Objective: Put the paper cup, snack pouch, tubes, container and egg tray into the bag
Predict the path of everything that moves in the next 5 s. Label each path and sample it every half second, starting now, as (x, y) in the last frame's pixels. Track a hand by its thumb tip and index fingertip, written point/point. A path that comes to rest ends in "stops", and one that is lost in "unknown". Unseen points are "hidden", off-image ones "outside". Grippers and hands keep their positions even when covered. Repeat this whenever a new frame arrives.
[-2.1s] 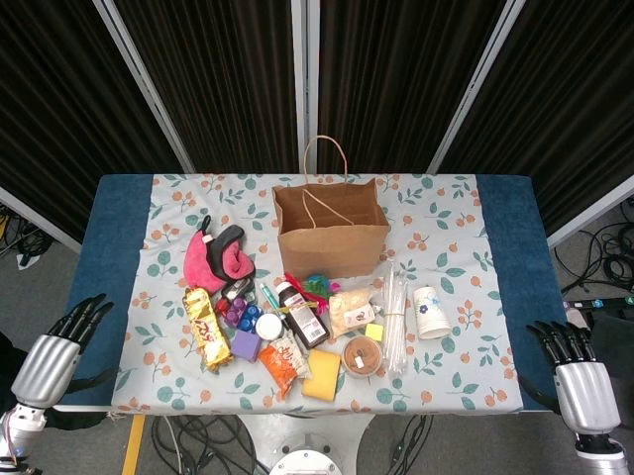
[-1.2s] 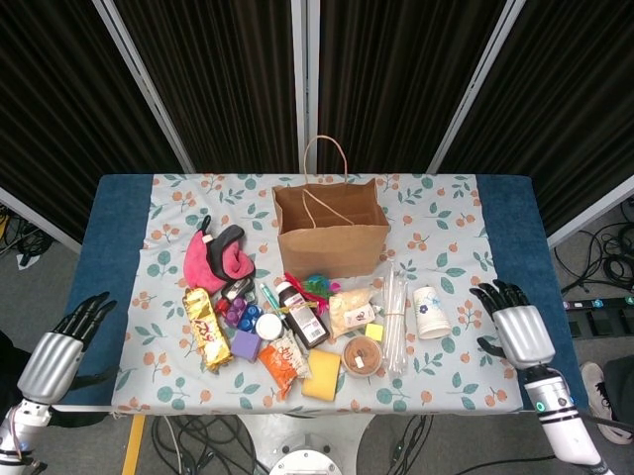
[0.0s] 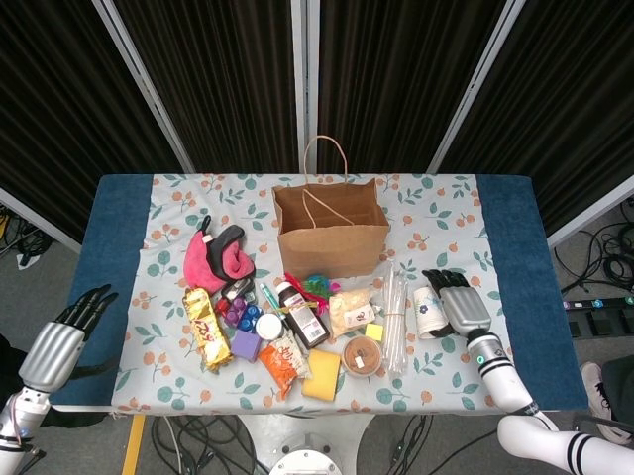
white floral paper cup: (431, 313) (428, 311) (433, 288) (407, 233) (368, 170) (348, 188) (340, 194) hidden hidden hidden hidden
left robot hand: (117, 359)/(118, 293) (117, 360)/(119, 294) (120, 361)/(120, 294) (118, 355)/(118, 288) (115, 348)/(115, 281) (113, 346)/(111, 278) (111, 344)/(108, 275) (116, 343)/(113, 277) (113, 345)/(111, 277) (116, 345)/(114, 278) (109, 344)/(107, 277)
right robot hand: (429, 332)/(423, 271) (425, 332)/(418, 270) (431, 314)/(426, 243) (410, 264)/(403, 187) (377, 205)/(367, 125) (359, 212)/(346, 140) (349, 221)/(333, 148) (366, 222)/(351, 149) (378, 251)/(367, 181) (400, 323)/(381, 275) (363, 326)/(347, 281)

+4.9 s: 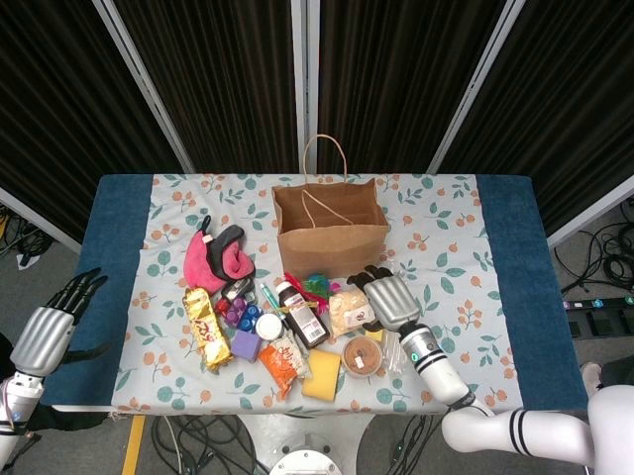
beige snack pouch: (352, 311) (352, 311) (354, 313) (356, 290) (369, 205) (343, 185) (326, 195) hidden (319, 233) stops
colourful feather shuttlecock: (312, 293) (315, 292) (327, 286) (335, 288) stops
left robot hand: (109, 344)/(107, 277) (109, 343)/(105, 276) (110, 343)/(103, 276) (113, 344)/(111, 277) (117, 340)/(113, 274) (115, 340)/(111, 273) (116, 341)/(111, 274) (118, 342)/(115, 275) (120, 345)/(119, 278) stops
right robot hand: (364, 326)/(348, 281) (359, 325)/(345, 285) (359, 322)/(354, 293) (363, 303)/(361, 275) (377, 224)/(381, 195) (354, 203)/(353, 174) (344, 212)/(334, 179) (370, 228)/(364, 189) (426, 268)/(422, 229) (434, 314)/(418, 286) (398, 311)/(383, 299)

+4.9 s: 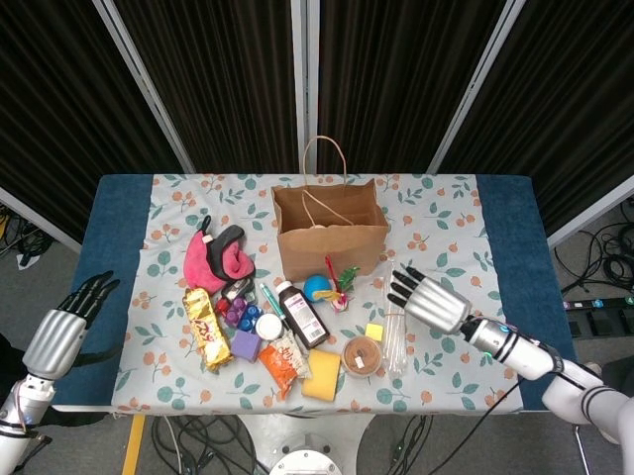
bundle of clear tubes: (395, 320) (393, 320) (394, 320) (395, 321) (397, 321) (402, 301) (363, 249) (344, 210) (363, 216) (340, 208) (316, 197)
right robot hand: (404, 309)/(388, 296) (380, 320)/(365, 308) (389, 321)/(376, 308) (381, 327)/(369, 316) (382, 328)/(371, 318) (395, 309)/(382, 293) (369, 258)/(355, 236) (337, 226)/(341, 195) (344, 228)/(357, 204) (337, 222)/(361, 166) (362, 236)/(391, 151)

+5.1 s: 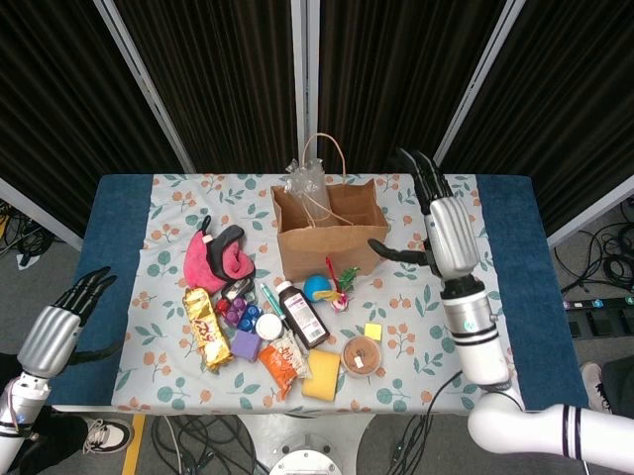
bundle of clear tubes: (311, 195) (295, 201) (293, 201) (293, 201) (293, 201) (293, 201) (293, 201) (293, 201) (291, 201) (296, 201) (317, 200)
round clear container with brown contents: (362, 356) (362, 356) (362, 356) (361, 356) (353, 340) (347, 294) (360, 194) (357, 188) (351, 200) (352, 210) (355, 226)
left robot hand: (121, 343)/(117, 277) (123, 346)/(118, 280) (113, 345)/(108, 278) (110, 344)/(102, 277) (110, 345)/(103, 277) (113, 347)/(108, 278) (117, 347)/(114, 280) (117, 344)/(113, 276) (113, 344)/(108, 276) stops
right robot hand: (369, 240)/(398, 149) (407, 358)/(394, 288) (395, 374)/(371, 314) (368, 376)/(343, 325) (359, 363)/(340, 317) (353, 320)/(340, 268) (361, 225)/(367, 165) (360, 218)/(357, 160) (354, 227)/(348, 172) (354, 227)/(348, 172) (358, 231)/(355, 173)

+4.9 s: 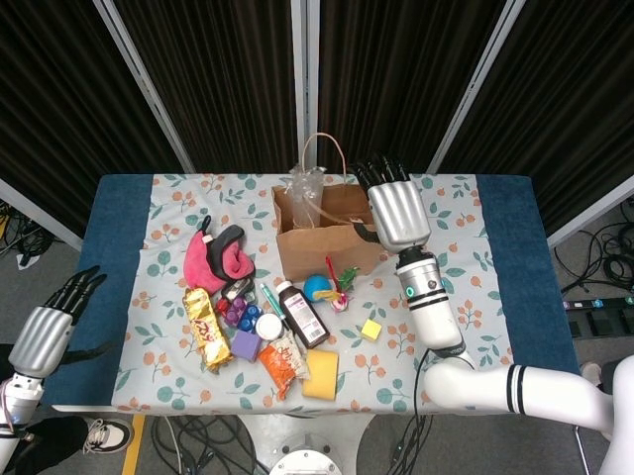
bundle of clear tubes: (306, 200) (361, 203) (368, 210) stops
purple and blue egg tray: (243, 315) (243, 315) (243, 315) (243, 315) (243, 315) (242, 315) (241, 315) (240, 314) (236, 313) (222, 296) (236, 240)
left robot hand: (112, 343)/(107, 274) (111, 342)/(105, 274) (104, 346)/(97, 279) (107, 351)/(101, 283) (106, 349)/(99, 281) (102, 347)/(94, 279) (98, 344)/(86, 276) (95, 342)/(82, 274) (95, 341)/(82, 273) (99, 341)/(88, 273) (109, 342)/(100, 274)
right robot hand: (354, 224)/(352, 166) (374, 259)/(367, 200) (383, 344)/(364, 298) (316, 359)/(286, 319) (269, 328)/(244, 293) (246, 324)/(223, 294) (239, 327)/(219, 294) (236, 328)/(218, 294) (233, 326)/(215, 295) (224, 313)/(200, 277) (246, 265)/(221, 216)

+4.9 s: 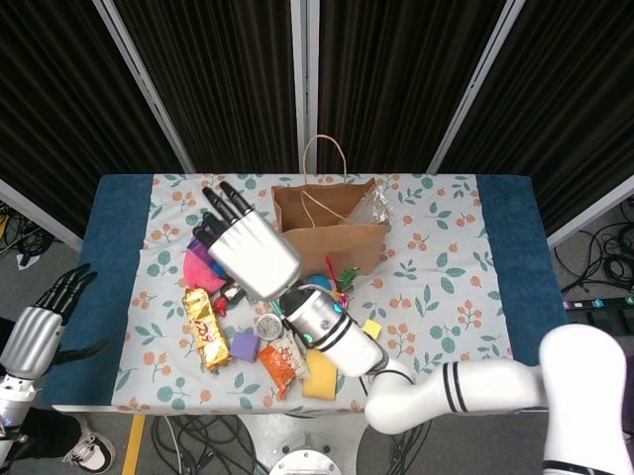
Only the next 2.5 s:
purple and blue egg tray: (213, 255) (326, 181) (346, 177) (330, 201) (318, 221) (318, 222)
left robot hand: (107, 341)/(97, 273) (119, 344)/(113, 277) (131, 341)/(128, 274) stops
right robot hand: (222, 280)/(194, 232) (342, 206)/(329, 155) (359, 196)/(350, 146) (351, 207)/(335, 153) (359, 214)/(338, 155) (411, 205)/(394, 142)

